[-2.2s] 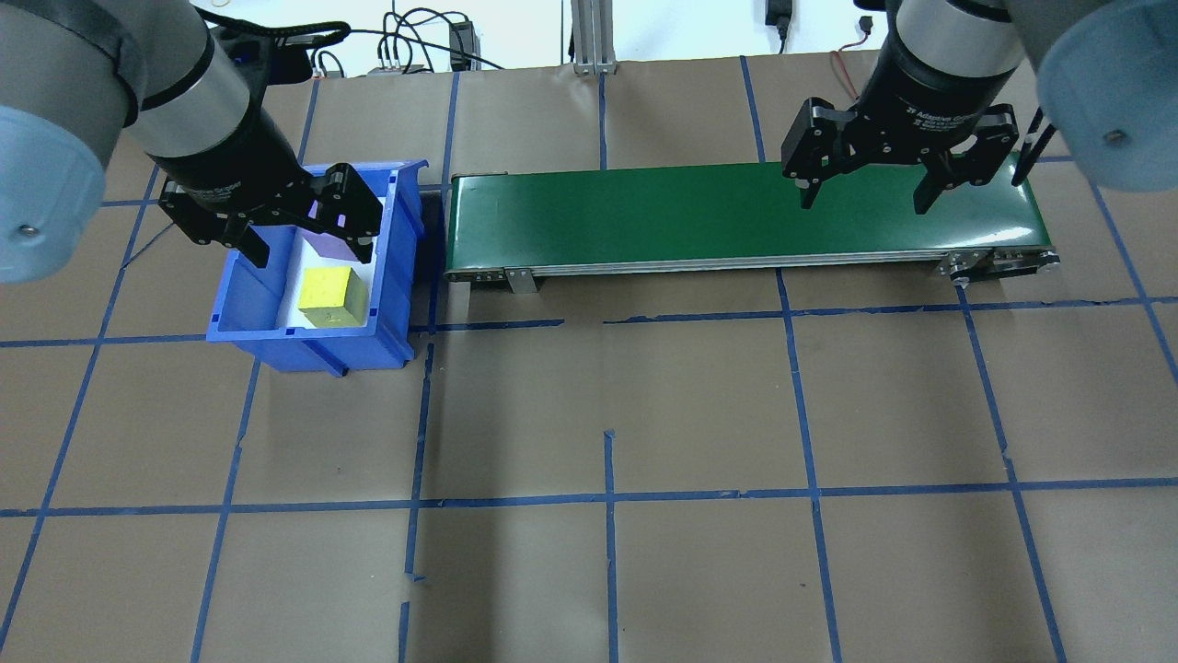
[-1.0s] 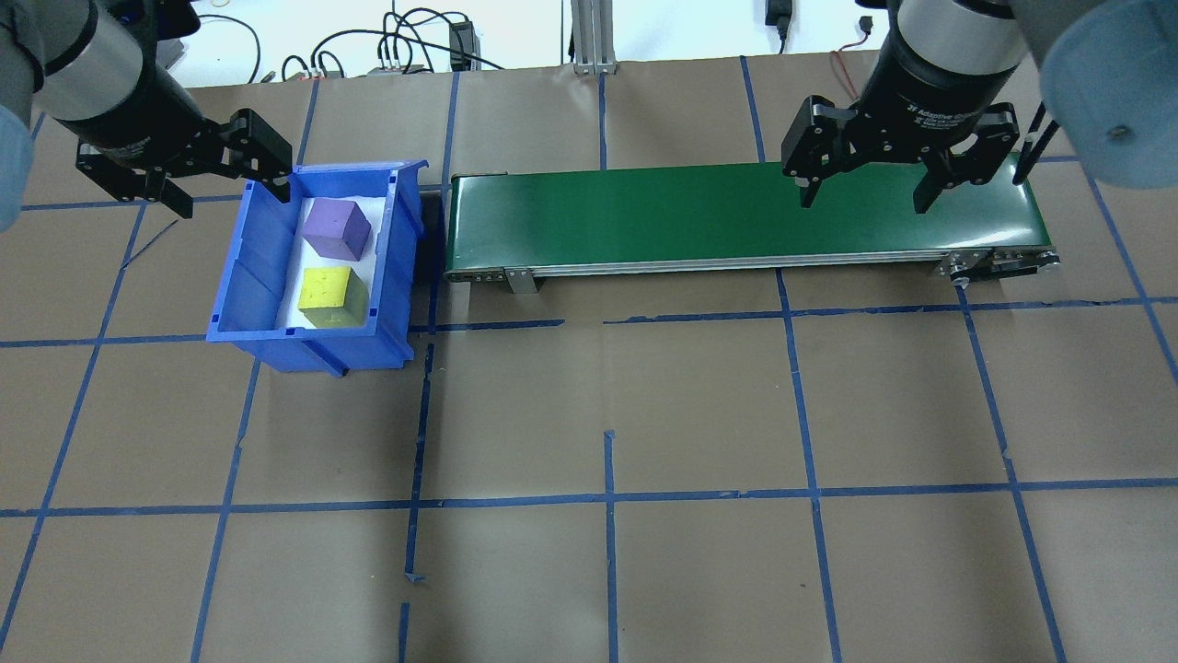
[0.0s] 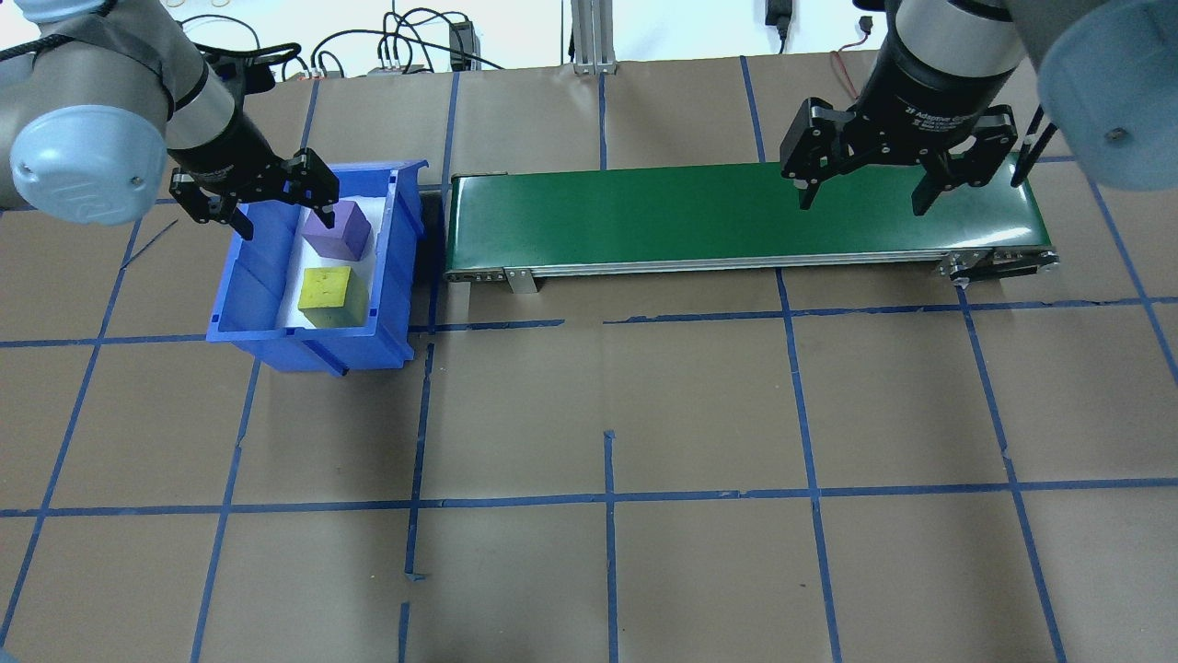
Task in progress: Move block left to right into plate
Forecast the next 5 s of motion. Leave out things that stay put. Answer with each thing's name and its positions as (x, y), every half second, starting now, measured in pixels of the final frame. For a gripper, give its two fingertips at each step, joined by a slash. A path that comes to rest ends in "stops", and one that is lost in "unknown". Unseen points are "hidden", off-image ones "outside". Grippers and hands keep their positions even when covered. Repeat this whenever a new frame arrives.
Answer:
yellow block: (331, 296) (331, 296) (331, 296) (331, 296) (331, 296) (330, 296) (322, 281) (342, 227) (400, 179) (498, 194) (503, 210)
robot's left gripper: (253, 232)/(329, 222) (274, 249)/(344, 241) (291, 276)/(358, 272) (296, 277)/(361, 276) (299, 281)/(358, 280) (313, 285)/(341, 285) (311, 279)/(334, 278) (295, 207)/(322, 207) (390, 153)/(417, 152) (483, 181)/(508, 180) (479, 193)/(520, 193)

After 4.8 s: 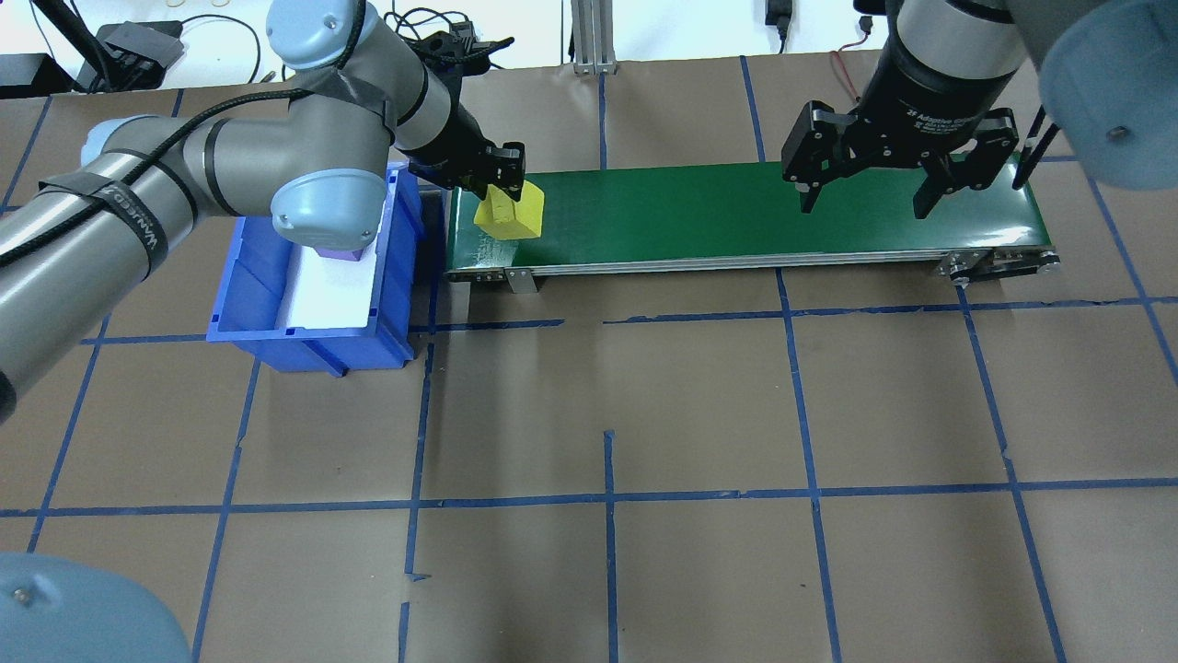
yellow block: (510, 210) (496, 209) (515, 204) (540, 203) (565, 202) (587, 201) (611, 201) (636, 201) (661, 199) (684, 197) (709, 196)
purple block: (337, 228) (337, 228) (337, 228) (337, 228) (337, 228) (337, 228) (337, 228) (342, 223) (317, 157) (367, 127) (425, 150)
robot's left gripper: (491, 194)/(517, 194) (451, 187)/(516, 188) (418, 156)/(487, 158) (333, 144)/(403, 141) (290, 166)/(357, 164) (303, 197)/(366, 197) (323, 215)/(366, 216) (339, 218)/(356, 220) (312, 147)/(332, 148) (359, 109)/(378, 108) (422, 136)/(440, 134)
robot's right gripper: (808, 204)/(914, 210) (809, 205)/(914, 211) (809, 205)/(914, 211) (827, 192)/(933, 195) (873, 183)/(979, 186) (900, 217)/(1003, 216) (942, 212)/(1037, 212) (964, 187)/(1040, 192) (947, 179)/(1004, 190) (918, 204)/(965, 217) (920, 206)/(969, 219)

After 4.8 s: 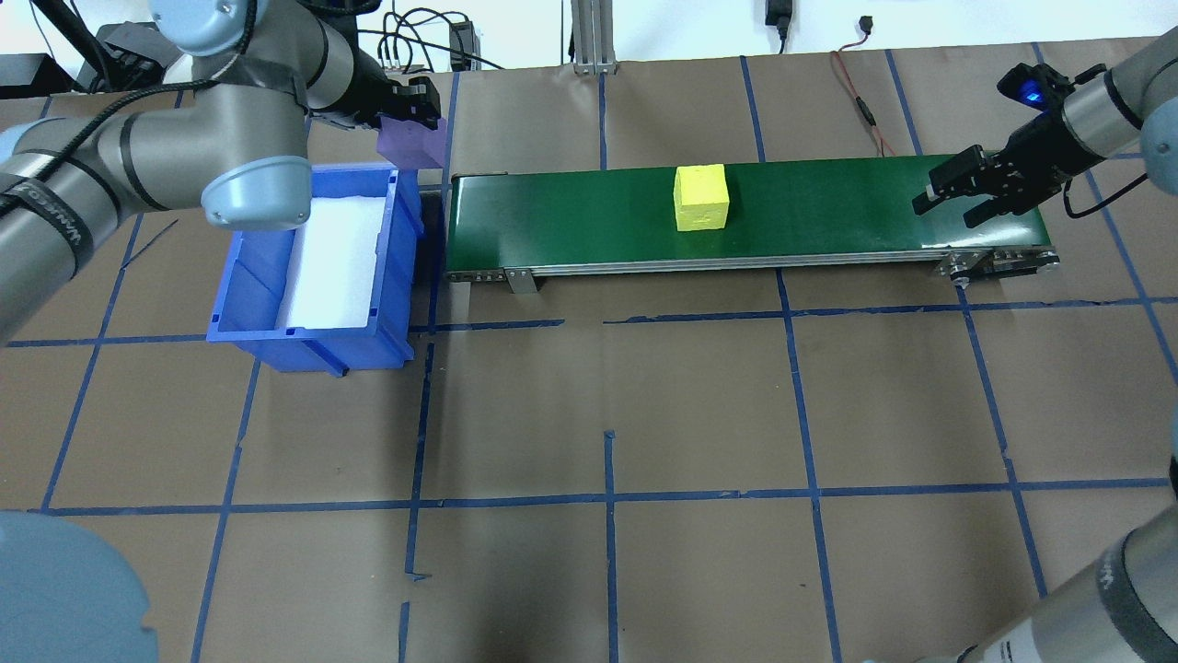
yellow block: (701, 197) (725, 195) (751, 195) (776, 193) (800, 192) (825, 192) (849, 190) (874, 190) (902, 190) (917, 191) (942, 187)
purple block: (412, 140) (449, 170) (467, 190) (483, 202) (507, 200) (532, 198) (554, 197) (579, 195) (606, 195) (629, 194) (653, 192)
robot's left gripper: (403, 125)/(422, 123) (444, 159)/(462, 157) (459, 179)/(479, 176) (442, 186)/(505, 178) (405, 176)/(474, 169) (333, 208)/(418, 201) (271, 226)/(365, 214) (223, 221)/(317, 204) stops
robot's right gripper: (917, 209)/(965, 222) (928, 190)/(977, 203) (929, 185)/(980, 201) (930, 183)/(981, 199) (930, 183)/(981, 198) (927, 182)/(978, 197) (921, 180)/(973, 195) (893, 176)/(947, 190) (883, 175)/(936, 187) (885, 193)/(933, 203) (916, 207)/(934, 210)

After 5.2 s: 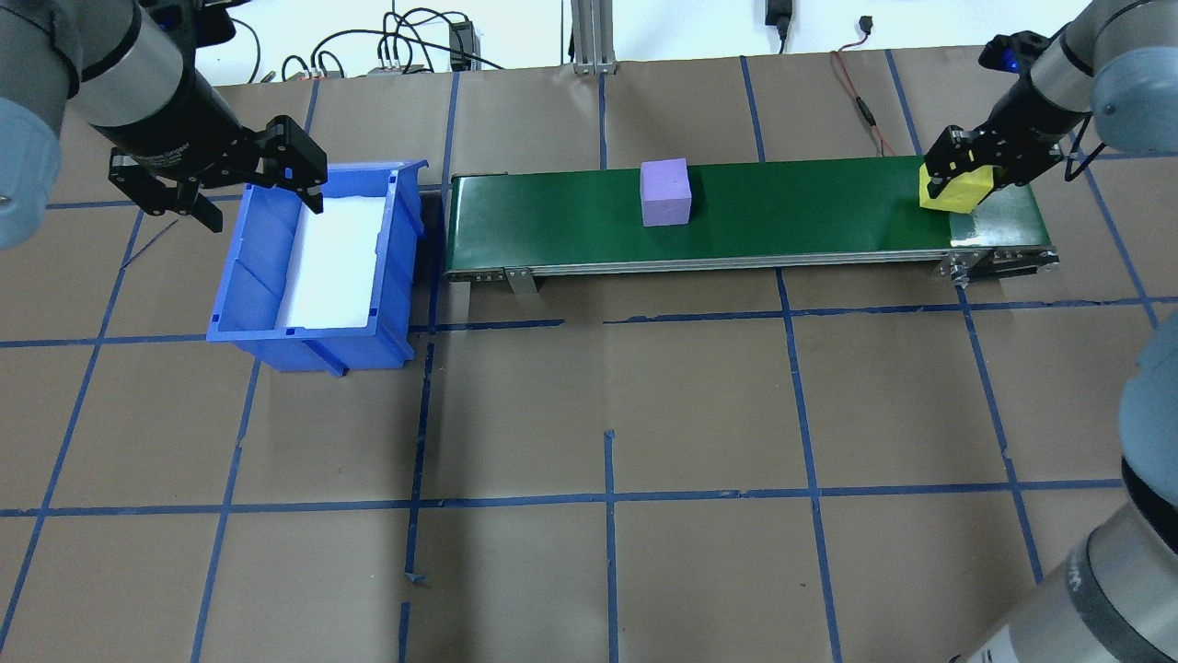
yellow block: (955, 184) (1062, 184) hidden hidden hidden hidden hidden hidden hidden hidden hidden
purple block: (665, 192) (690, 191) (714, 190) (738, 190) (763, 189) (788, 187) (812, 186) (835, 186) (860, 184) (885, 182) (908, 182)
robot's right gripper: (938, 199)/(958, 201) (1091, 216)/(1114, 216) outside outside outside outside outside (1150, 238)/outside (1029, 189)/(1095, 195) (942, 167)/(1002, 177) (914, 161)/(974, 169)

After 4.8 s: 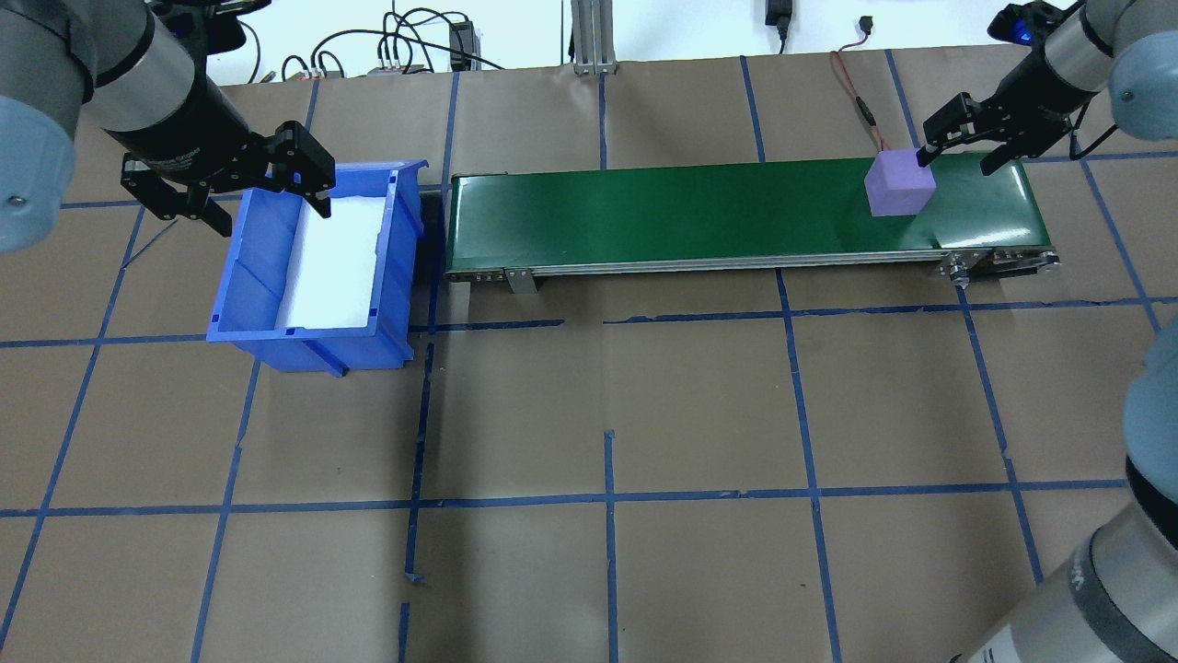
purple block: (900, 182) (922, 183) (935, 184) (983, 176) (1108, 200) hidden hidden hidden hidden hidden hidden
robot's left gripper: (231, 227)/(323, 210) (233, 221)/(324, 203) (232, 220)/(325, 202) (219, 220)/(314, 202) (204, 228)/(302, 209) (175, 253)/(281, 234) (165, 263)/(274, 244) (175, 265)/(282, 247) (189, 264)/(293, 245) (205, 253)/(305, 234) (223, 236)/(317, 217)
robot's right gripper: (921, 161)/(981, 169) (899, 167)/(957, 175) (901, 185)/(935, 188) (940, 182)/(971, 182) (1113, 194)/(1146, 189) outside outside outside outside outside outside

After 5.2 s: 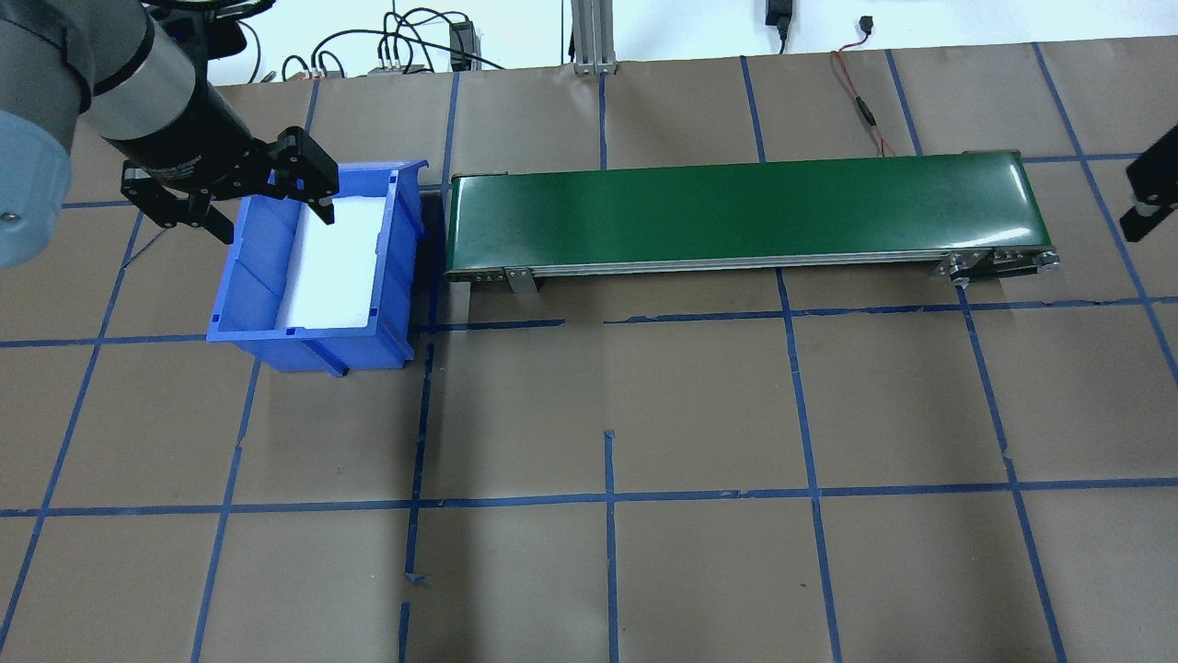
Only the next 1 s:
robot's left gripper: (235, 234)/(328, 217) (285, 239)/(378, 229) (287, 240)/(382, 231)
robot's right gripper: (1129, 232)/outside (1000, 224)/(1112, 224) (826, 224)/(931, 214)

